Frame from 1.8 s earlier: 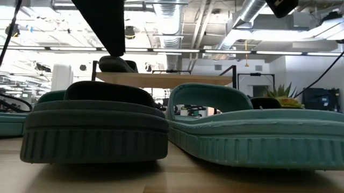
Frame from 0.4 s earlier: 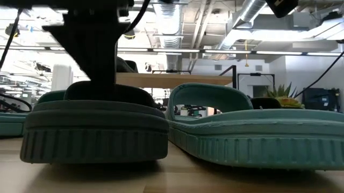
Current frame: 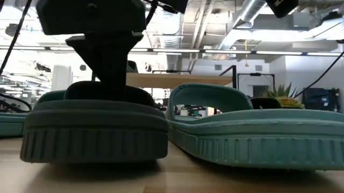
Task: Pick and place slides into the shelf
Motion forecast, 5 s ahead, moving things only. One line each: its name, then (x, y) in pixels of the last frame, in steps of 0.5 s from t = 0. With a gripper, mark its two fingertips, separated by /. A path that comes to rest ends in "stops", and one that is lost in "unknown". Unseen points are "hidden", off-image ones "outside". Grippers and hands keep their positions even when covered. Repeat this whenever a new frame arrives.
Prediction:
black slide sandal: (95, 123) (96, 120) (103, 116) (109, 83) (121, 62) (127, 53) (140, 42) (156, 30) (174, 15) (167, 25) (160, 35)
robot's left gripper: (116, 85)/(115, 95) (118, 86)/(117, 92) (118, 88)/(118, 89) (121, 83)/(121, 83) (135, 66)/(135, 66) (138, 44)/(138, 44) (148, 21)/(148, 21) (161, 11)/(161, 11) outside (165, 12)/(165, 12) (161, 32)/(161, 32)

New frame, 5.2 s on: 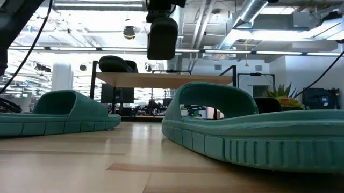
black slide sandal: (162, 39) (158, 51) (157, 59) (154, 63) (150, 65) (148, 65) stops
robot's left gripper: (163, 35)/(163, 35) (161, 51)/(161, 51) (160, 59)/(160, 59) (155, 63)/(155, 63) (150, 65)/(150, 65) (149, 65)/(149, 65) (145, 64)/(144, 65) (146, 61)/(144, 63) (142, 55)/(141, 56) (142, 33)/(141, 34) outside

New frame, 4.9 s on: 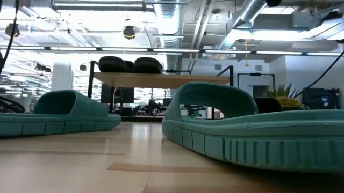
robot's left gripper: outside outside outside (60, 1)/outside (32, 41)/(26, 41) (24, 51)/(18, 52) (35, 47)/(31, 47) (36, 47)/(30, 47) (41, 49)/(37, 49) (36, 50)/(31, 50) (39, 50)/(34, 49)
robot's right gripper: outside outside outside outside outside outside (269, 9)/(268, 17) (254, 28)/(254, 33) (211, 31)/(214, 35) (228, 38)/(228, 41) (249, 55)/(248, 57)

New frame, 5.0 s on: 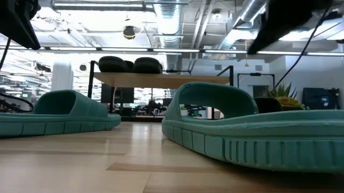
black slide sandal: (259, 112) (259, 112) (259, 112) (259, 112) (258, 112) (258, 112) (258, 112) (258, 112) (253, 101) (244, 73) (234, 46)
robot's right gripper: (249, 55)/(248, 57) (264, 82)/(260, 77) (265, 97)/(260, 91) (256, 99)/(252, 94) (258, 105)/(254, 99) (250, 104)/(248, 99) (251, 115)/(248, 109) (247, 107)/(247, 104) (244, 95)/(244, 95) (234, 72)/(234, 71) (222, 44)/(222, 44)

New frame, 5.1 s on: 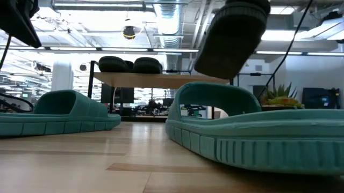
black slide sandal: (232, 40) (215, 30) (204, 29) (196, 39) (187, 48) (180, 60) (178, 63) (178, 62) (178, 63) (174, 62) (173, 64)
robot's left gripper: (40, 48)/(35, 47) (42, 47)/(38, 46) (44, 46)/(40, 45) (45, 45)/(41, 44) (45, 45)/(41, 44) (44, 45)/(41, 44) (47, 44)/(44, 43) stops
robot's right gripper: (220, 40)/(220, 40) (208, 27)/(208, 27) (201, 27)/(201, 27) (192, 35)/(192, 35) (187, 41)/(187, 41) (179, 56)/(179, 56) (177, 59)/(177, 59) (175, 59)/(175, 59) (172, 59)/(172, 59) stops

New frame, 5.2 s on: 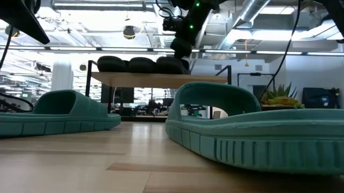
robot's right gripper: (174, 61)/(174, 59) (174, 61)/(174, 60) (176, 62)/(176, 61) (175, 63)/(176, 60) (176, 65)/(177, 62) (176, 70)/(176, 68) (175, 67)/(175, 66) (172, 64)/(172, 64) (171, 65)/(171, 64) (170, 66)/(170, 64) (169, 65)/(169, 63)

